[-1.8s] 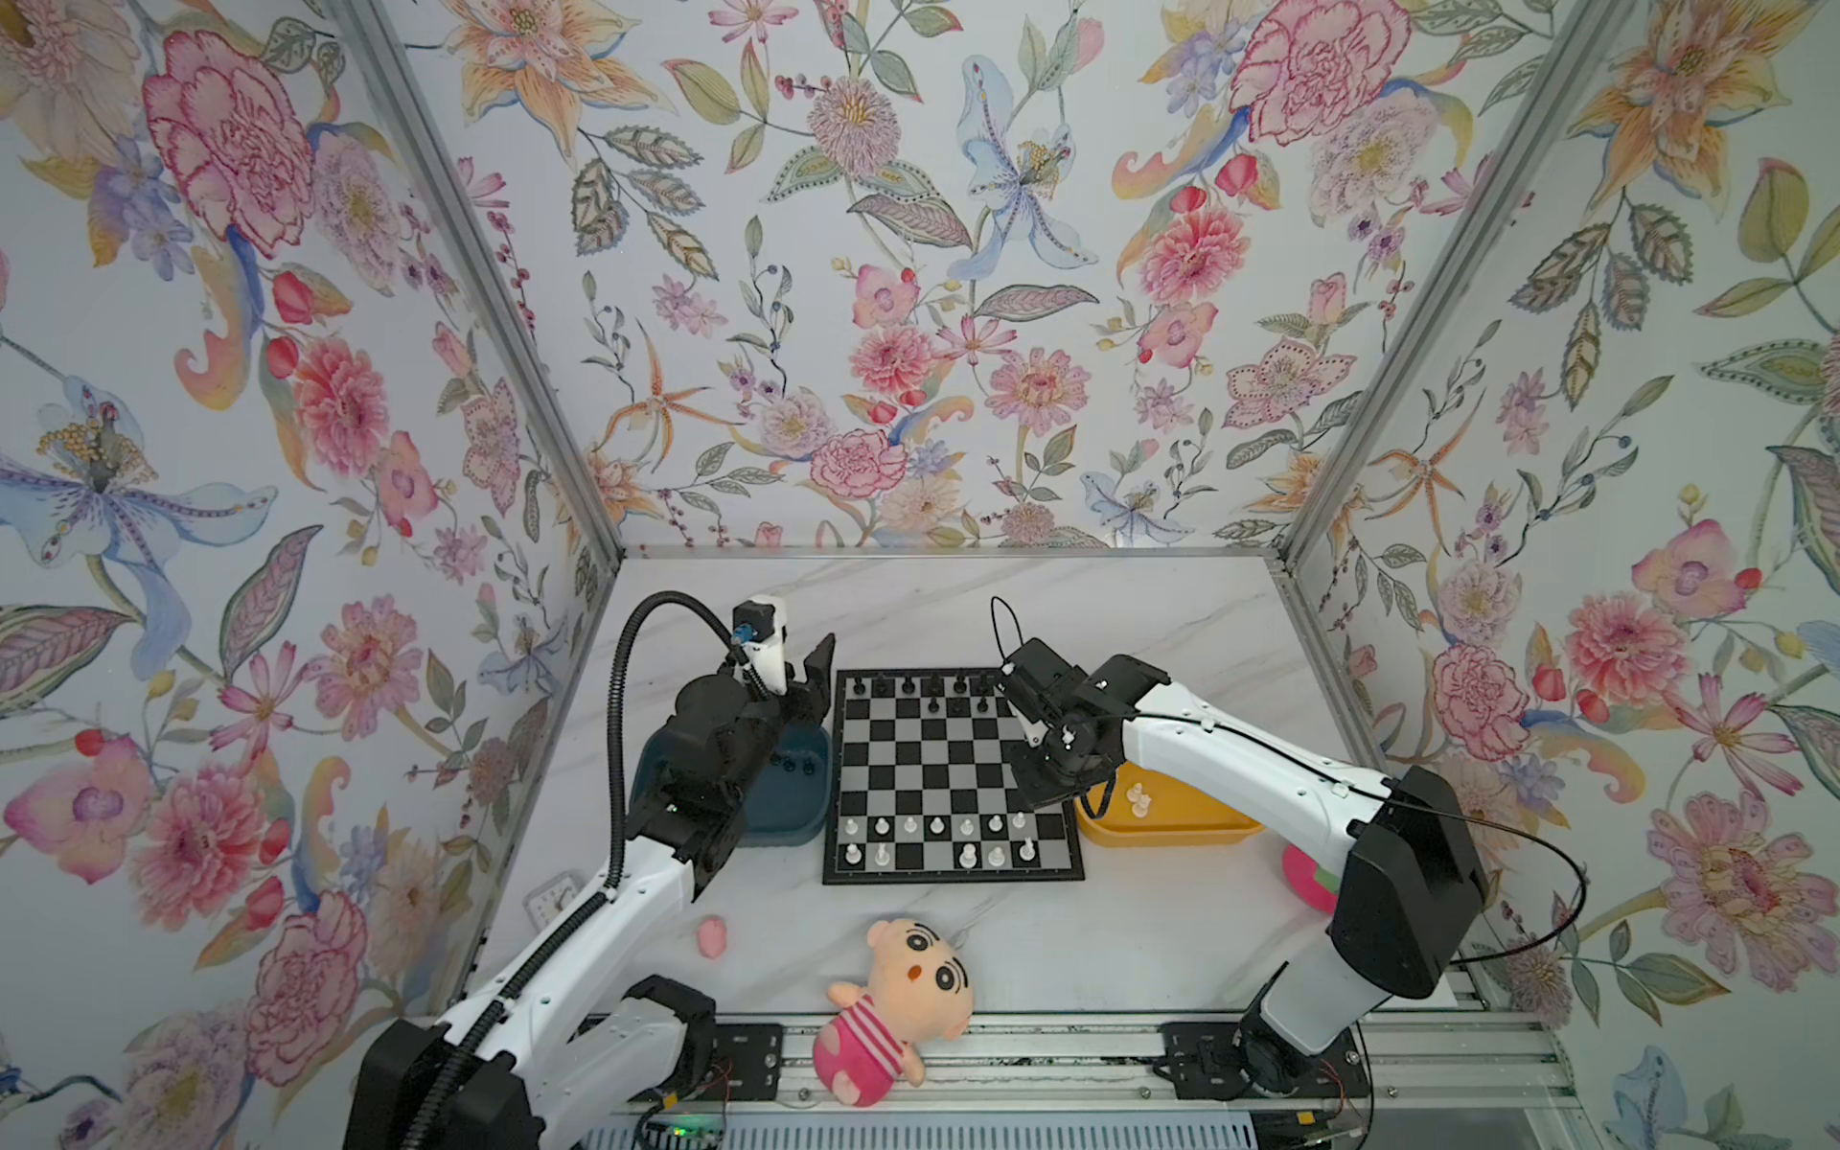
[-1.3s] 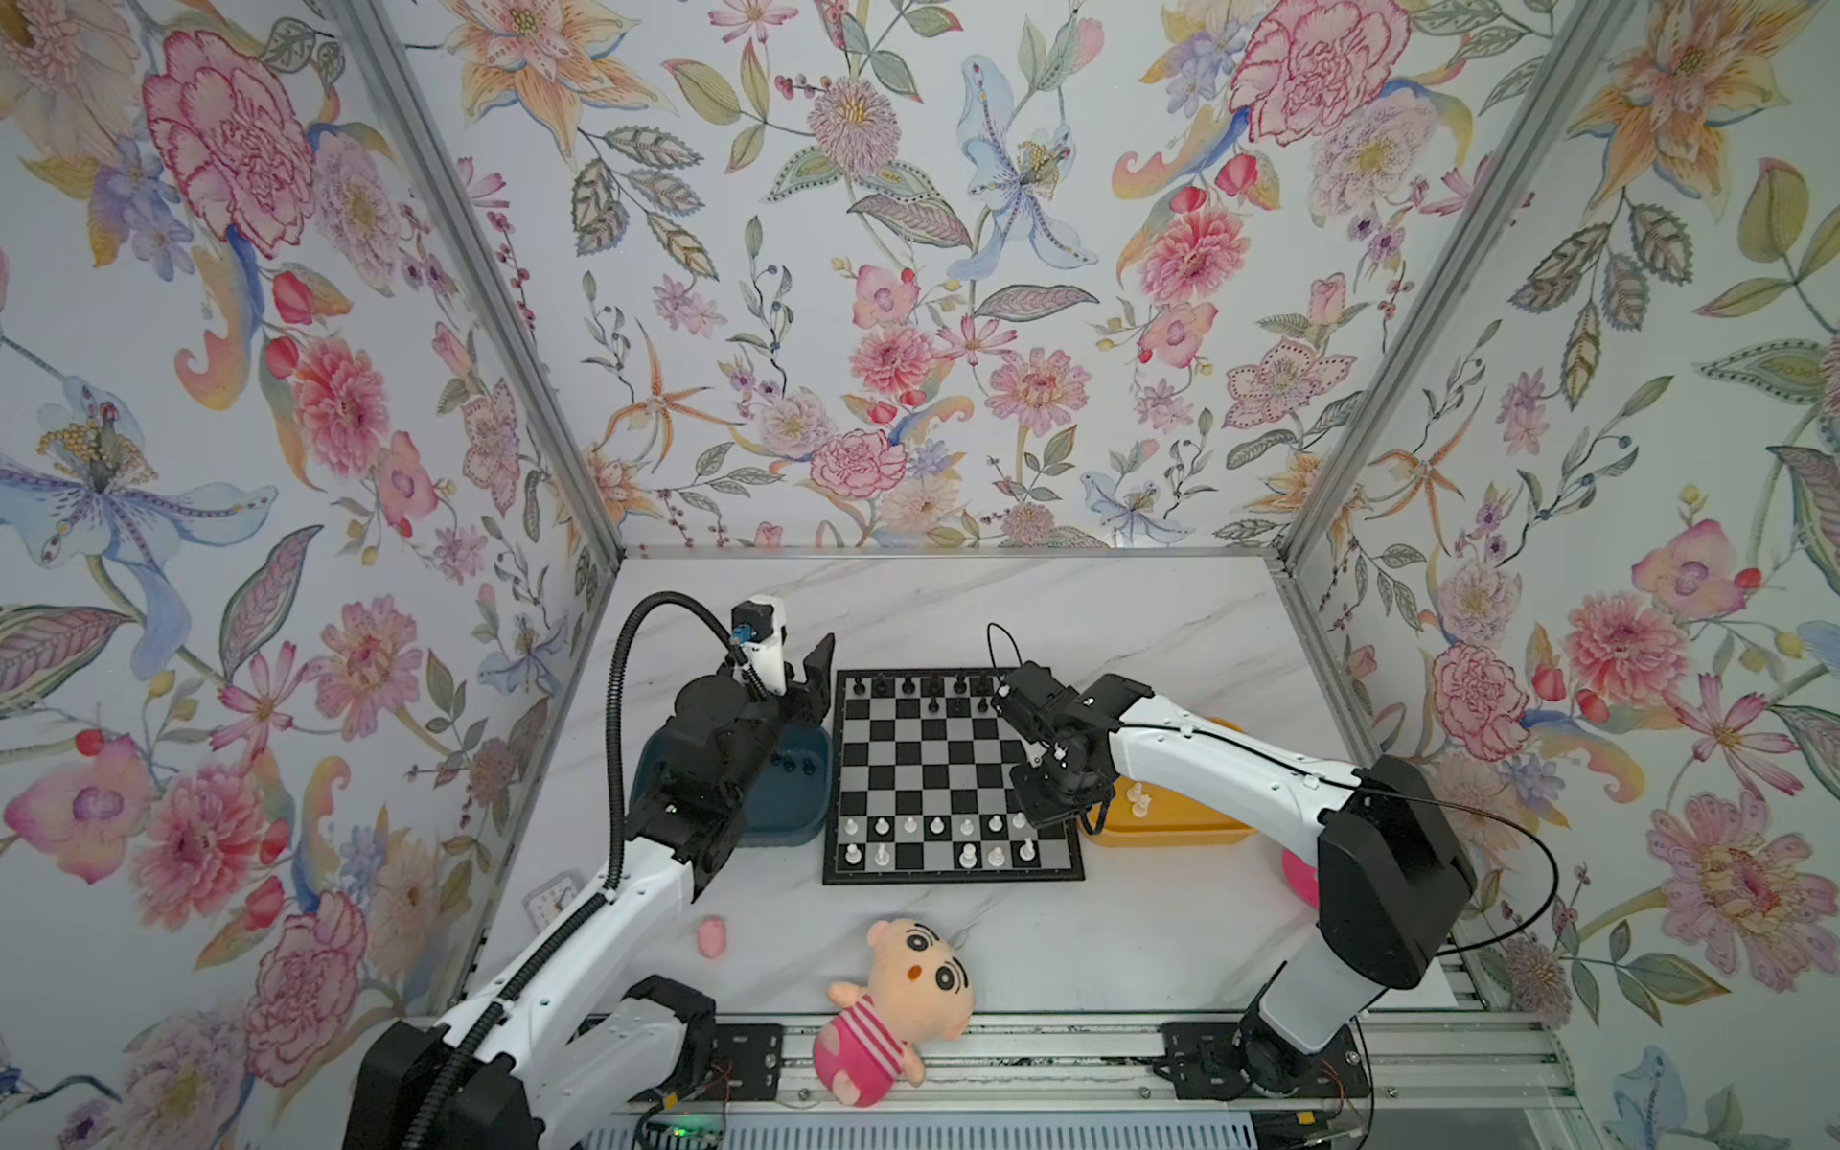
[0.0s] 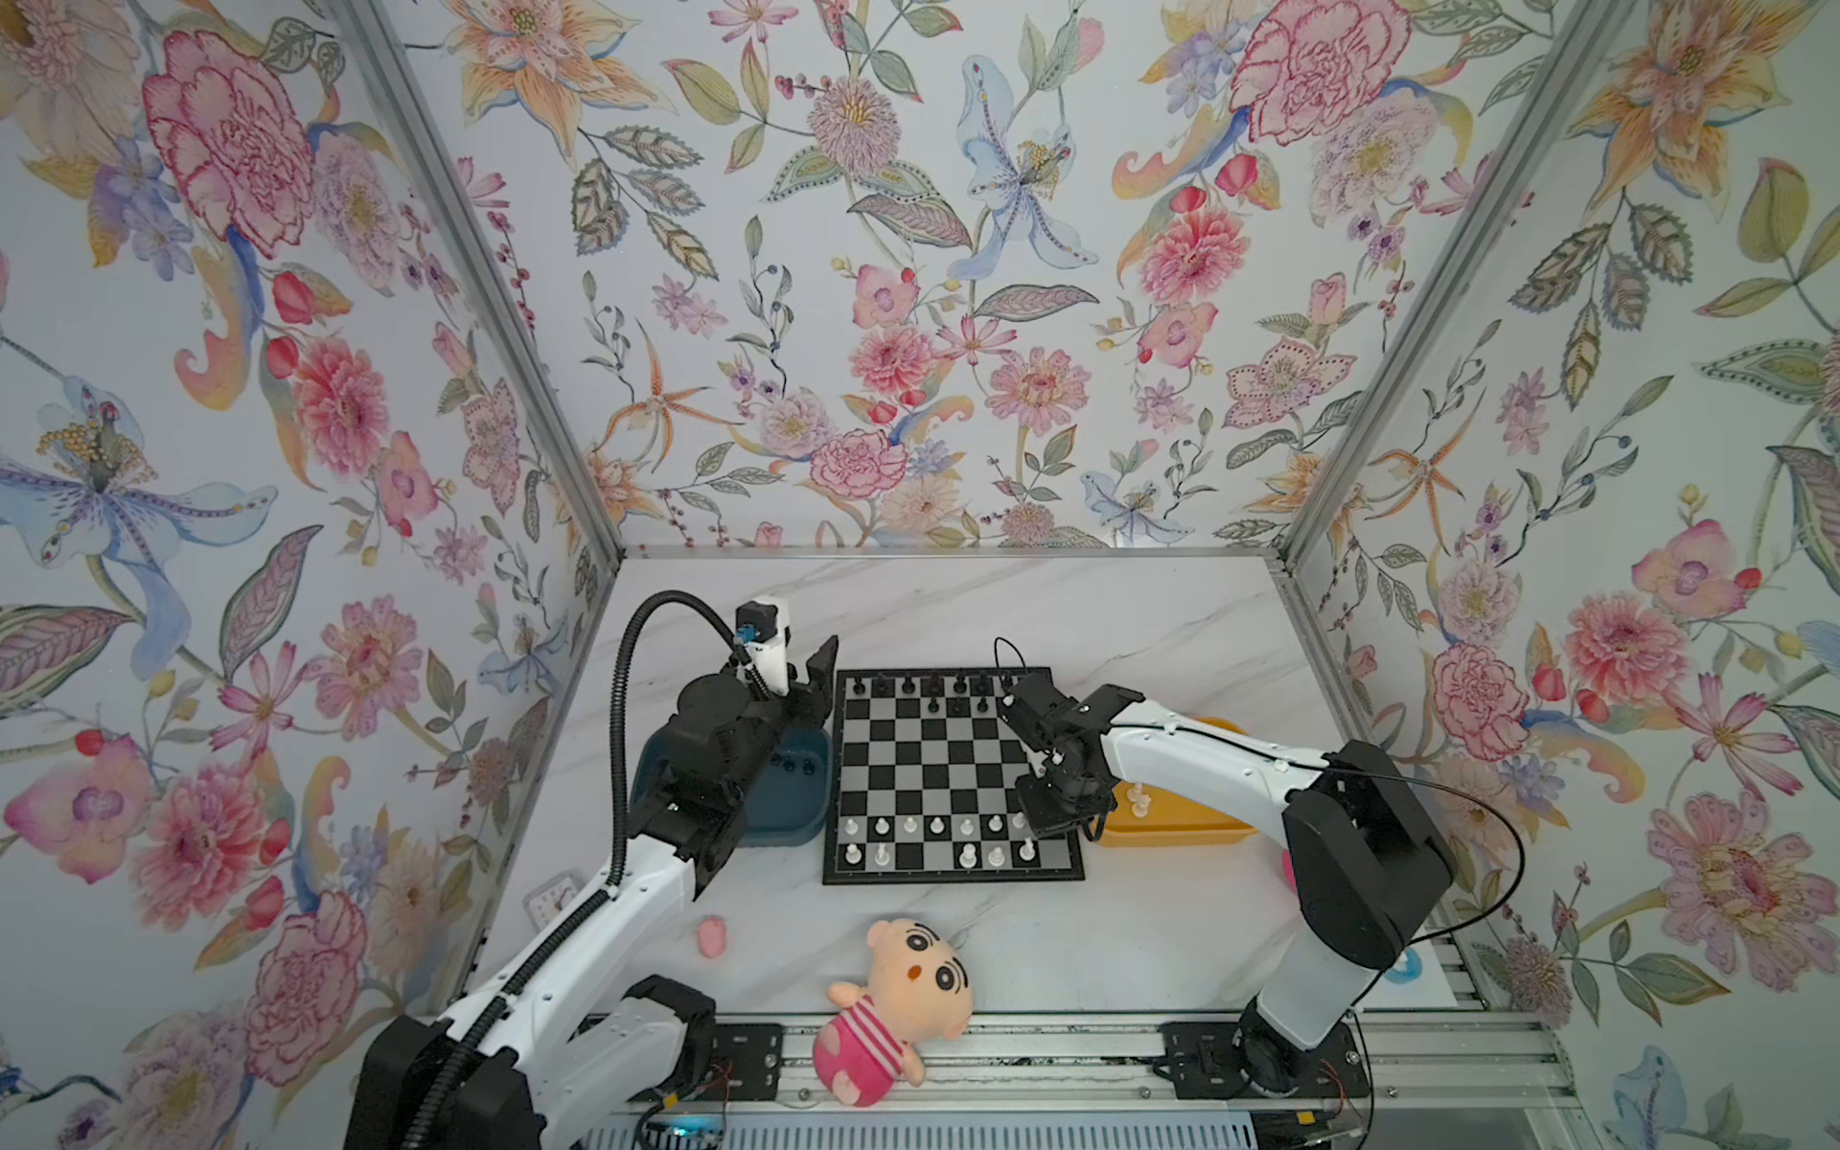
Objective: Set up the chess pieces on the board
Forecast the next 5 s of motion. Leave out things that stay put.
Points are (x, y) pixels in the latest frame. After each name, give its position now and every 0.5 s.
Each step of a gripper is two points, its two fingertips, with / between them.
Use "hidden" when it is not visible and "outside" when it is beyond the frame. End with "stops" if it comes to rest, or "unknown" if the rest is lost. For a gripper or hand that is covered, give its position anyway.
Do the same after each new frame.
robot's left gripper: (790, 631)/(834, 640) (790, 631)/(835, 640) (790, 631)/(835, 640) (763, 632)/(809, 634) (733, 713)/(775, 707) (742, 746)/(776, 738) (756, 761)/(784, 755) stops
robot's right gripper: (1050, 824)/(1053, 823) (1047, 829)/(1058, 826) (1049, 800)/(1064, 796) (1096, 741)/(1113, 739) (1101, 707)/(1116, 707) (1100, 709)/(1114, 709) (1101, 710)/(1116, 710) (1102, 711)/(1115, 712) stops

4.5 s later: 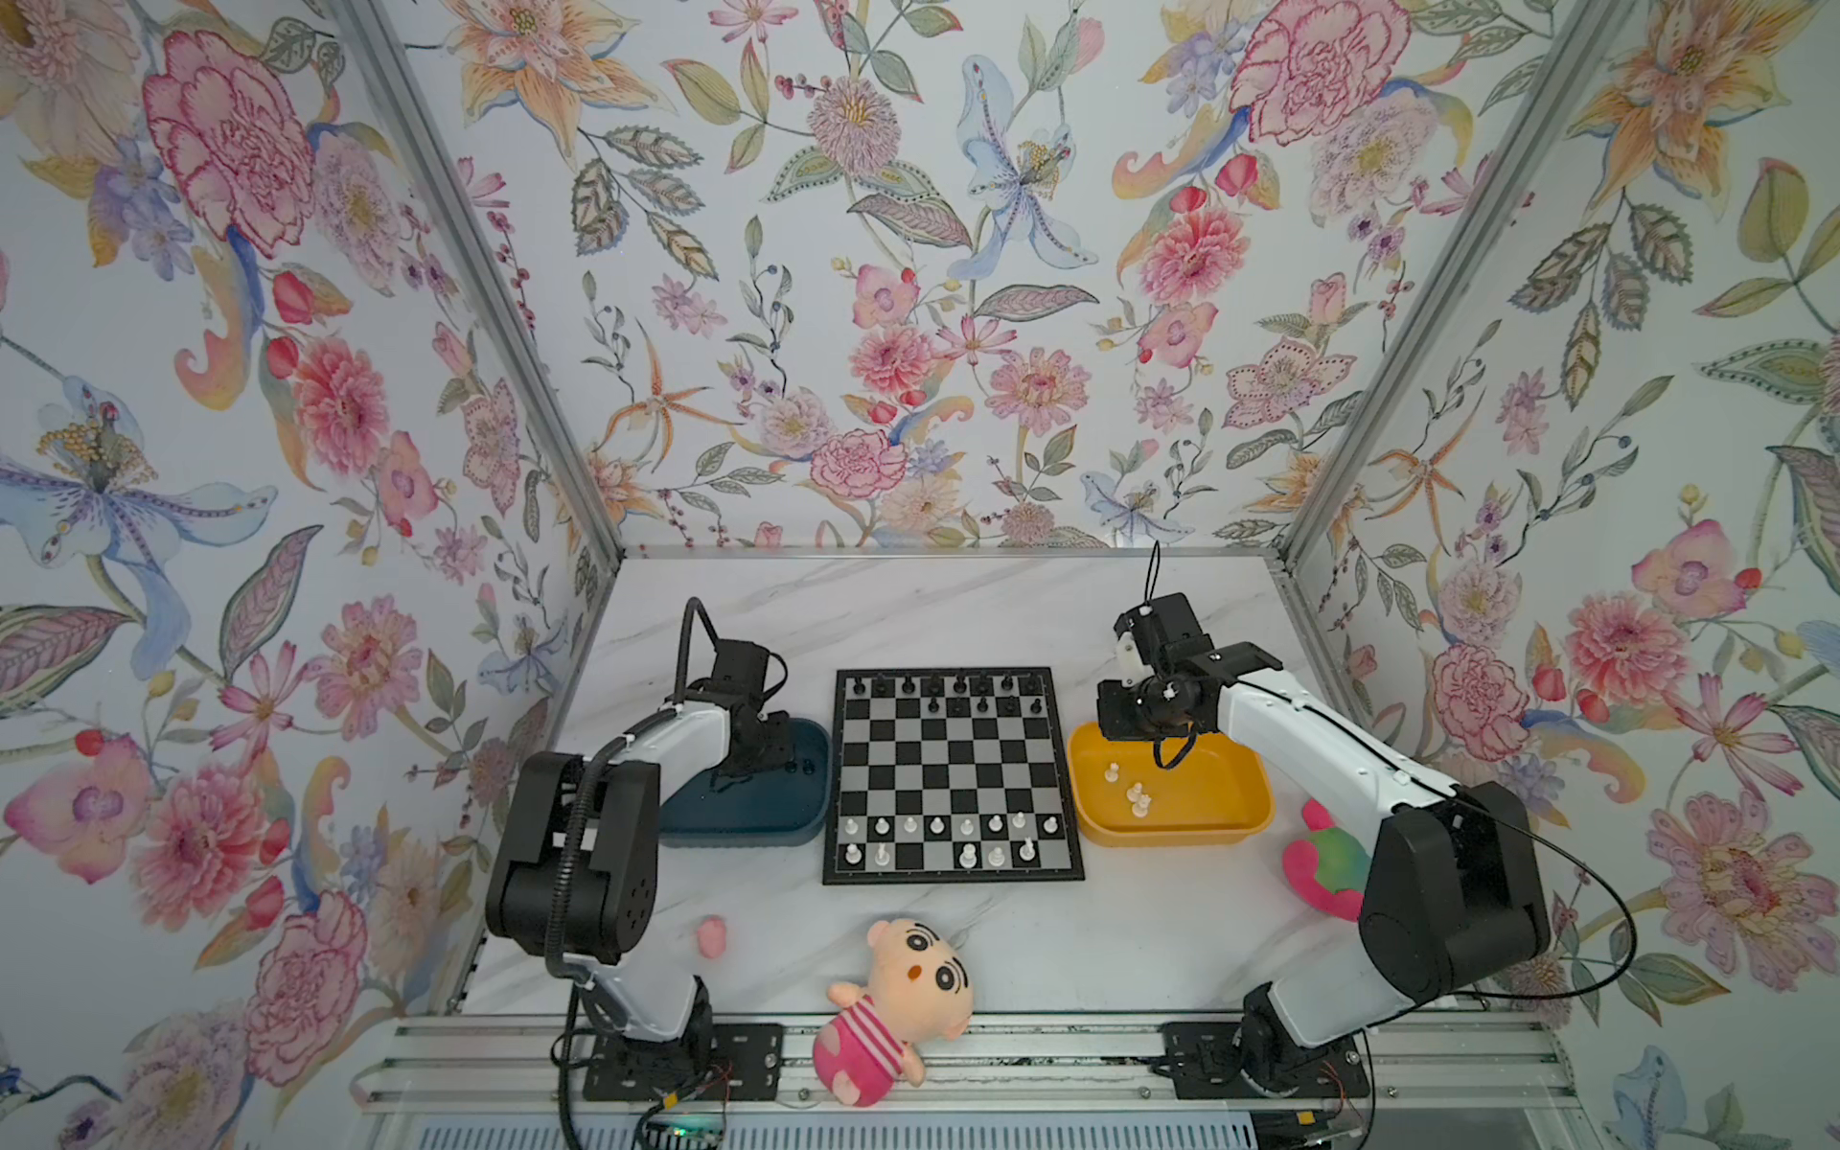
robot's left gripper: (762, 756)/(778, 753) (767, 752)/(779, 749) (767, 752)/(778, 750) (770, 751)/(781, 749) (772, 754)/(780, 752) (773, 754)/(779, 752) (780, 712)/(785, 711) (829, 672)/(835, 672) (881, 680)/(887, 681) (900, 681)/(905, 683) (906, 688)/(912, 689)

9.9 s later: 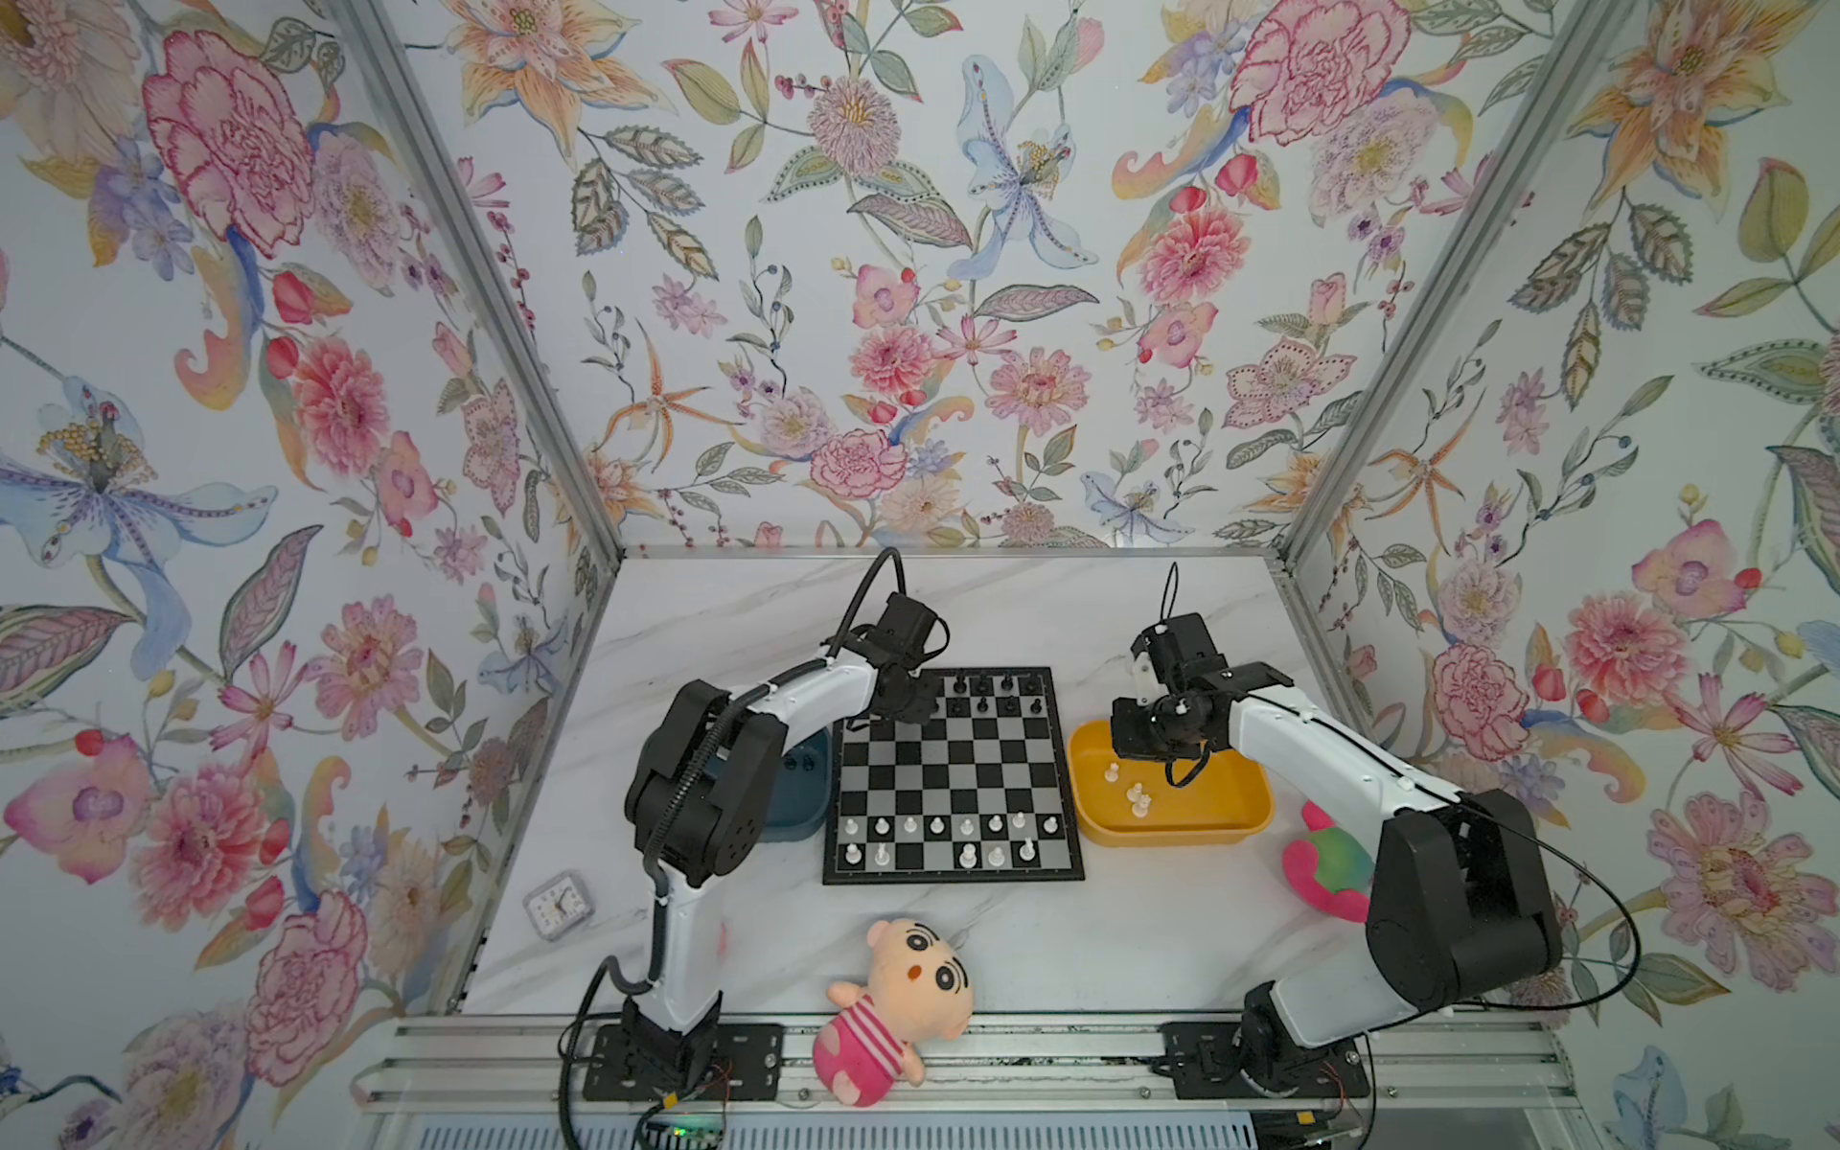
robot's left gripper: (905, 701)/(915, 704) (904, 702)/(916, 705) (904, 699)/(916, 701) (903, 682)/(916, 685) (885, 623)/(905, 628) (799, 620)/(826, 620) stops
robot's right gripper: (1114, 743)/(1125, 744) (1114, 744)/(1125, 745) (1114, 744)/(1125, 745) (1114, 744)/(1125, 745) (1118, 743)/(1130, 744) (1133, 761)/(1148, 762) (1135, 782)/(1155, 782) (1140, 795)/(1162, 795) stops

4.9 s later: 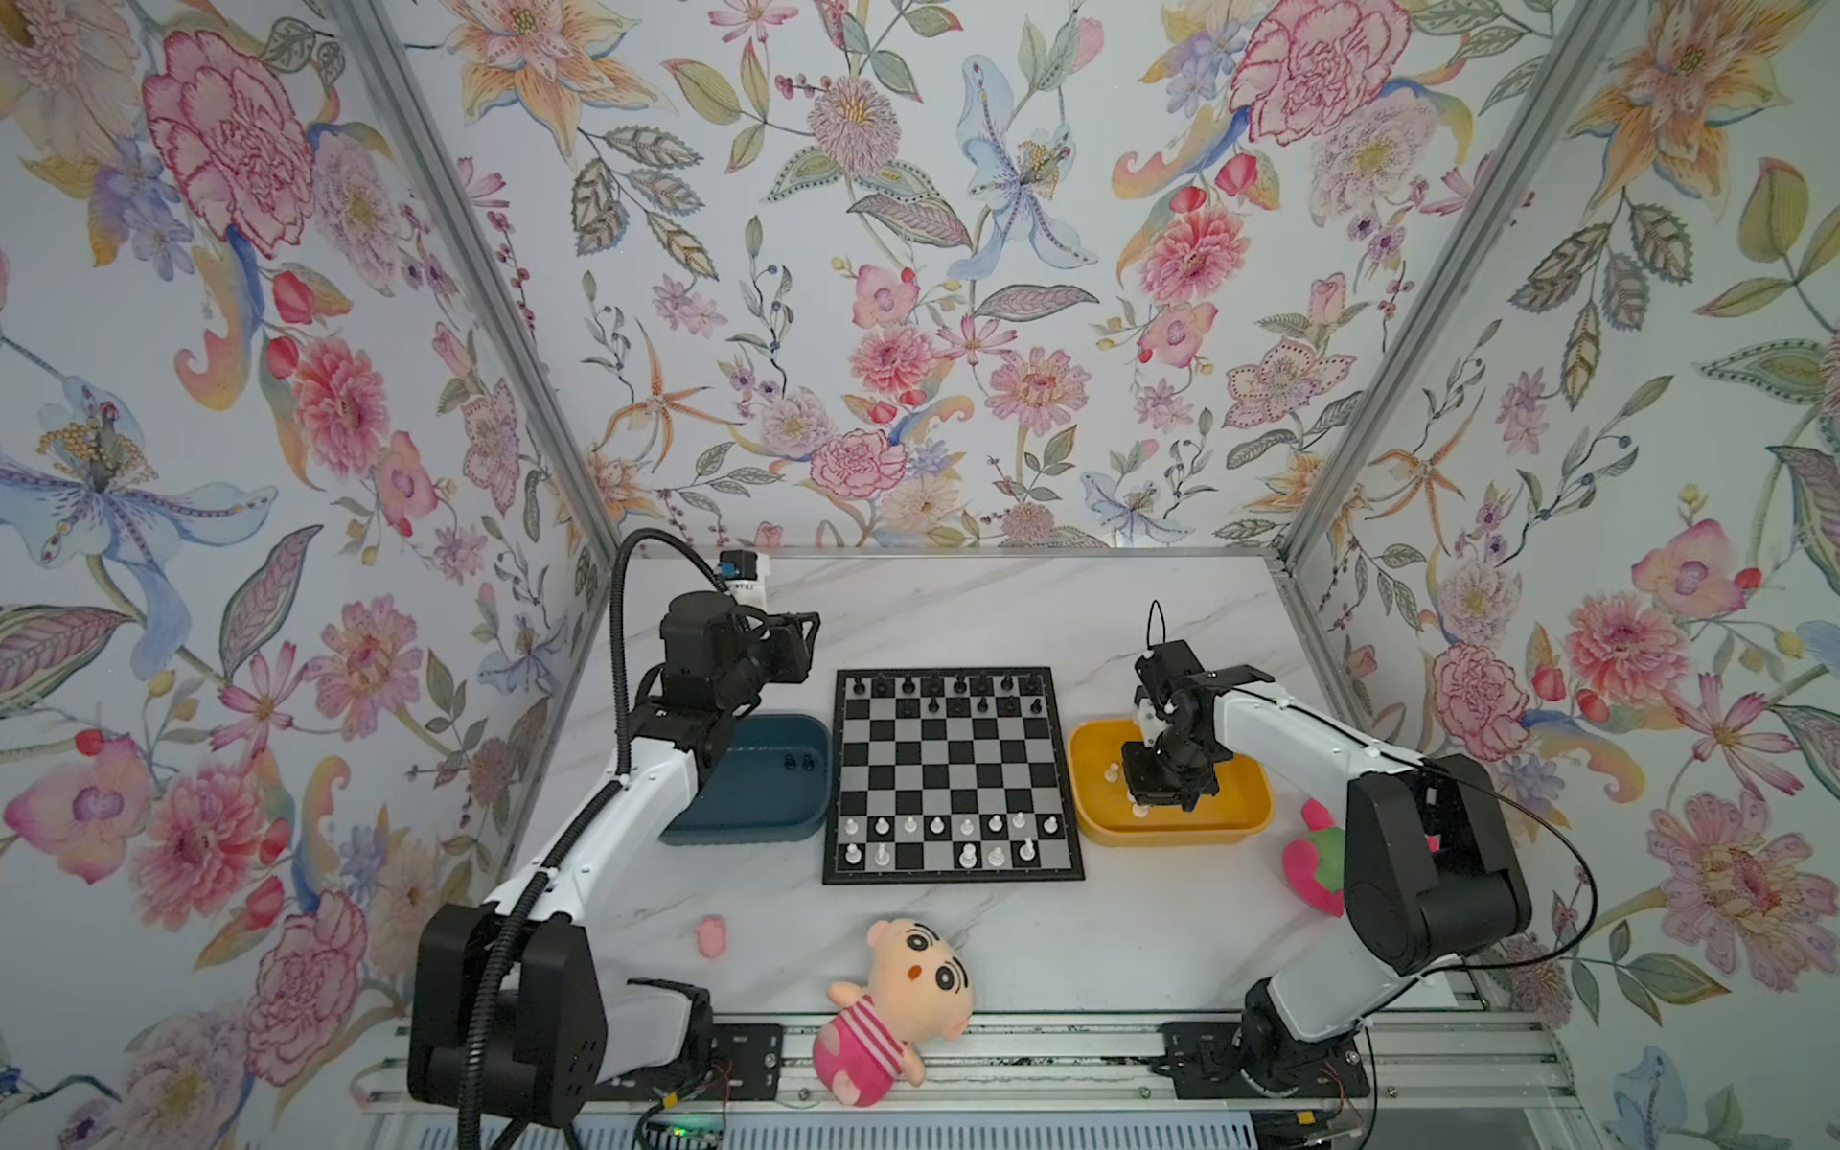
white chess piece: (1141, 805) (1143, 800) (1144, 786) (1120, 770) (1084, 770) hidden hidden hidden hidden hidden hidden
robot's left gripper: (790, 619)/(816, 618) (791, 621)/(817, 620) (792, 625)/(818, 624) (792, 633)/(817, 633) (791, 646)/(816, 645) (776, 644)/(802, 644) (755, 646)/(784, 645) (742, 651)/(773, 648) stops
robot's right gripper: (1139, 801)/(1150, 801) (1142, 802)/(1148, 802) (1147, 781)/(1153, 781) (1129, 757)/(1135, 756) (1027, 777)/(1032, 775) (963, 813)/(968, 810) (937, 831)/(942, 827) (931, 843)/(936, 839) stops

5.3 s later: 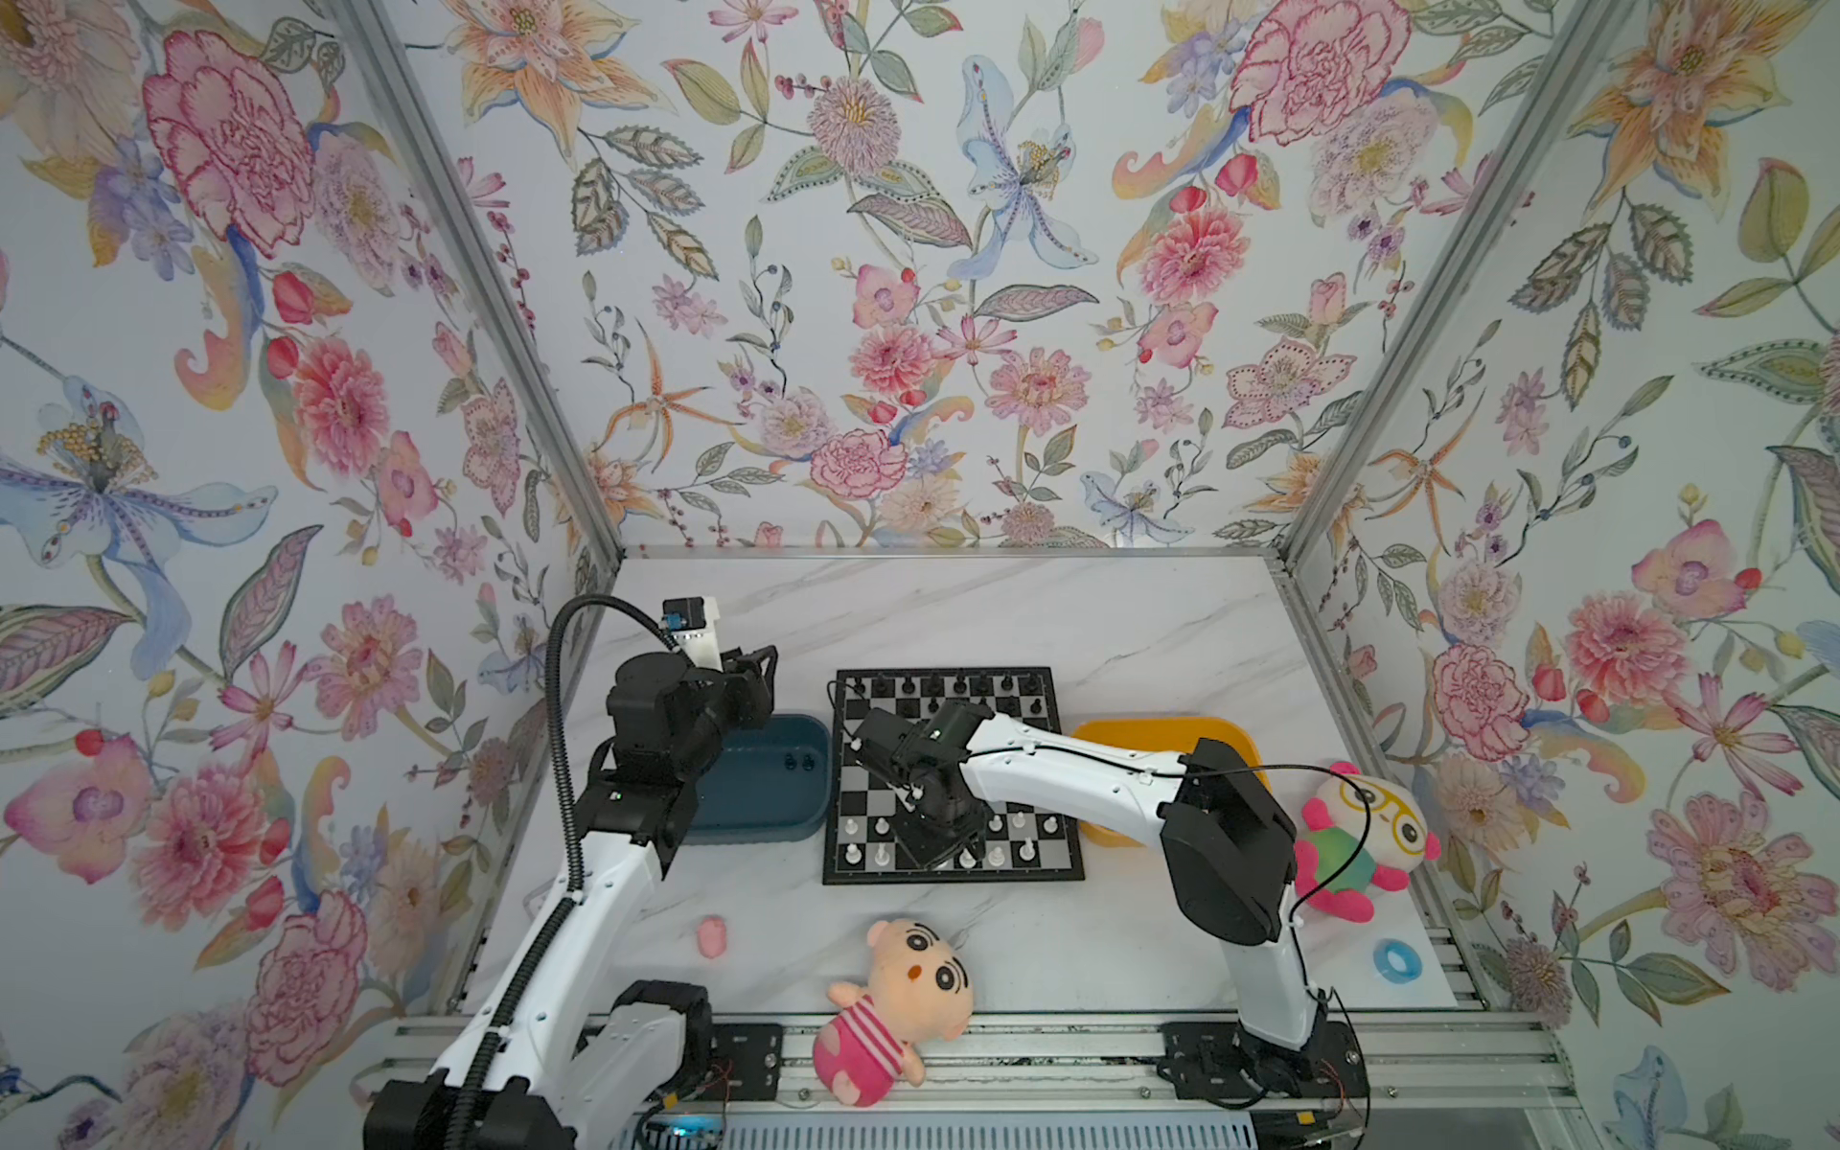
robot's left gripper: (742, 653)/(773, 651) (742, 657)/(774, 654) (742, 657)/(774, 655) (739, 684)/(769, 679) (751, 725)/(778, 722) (768, 756)/(793, 754) stops
robot's right gripper: (933, 855)/(942, 849) (934, 857)/(946, 849) (933, 838)/(947, 830) (994, 750)/(1009, 744) (1069, 705)/(1085, 702) (1063, 700)/(1076, 698) stops

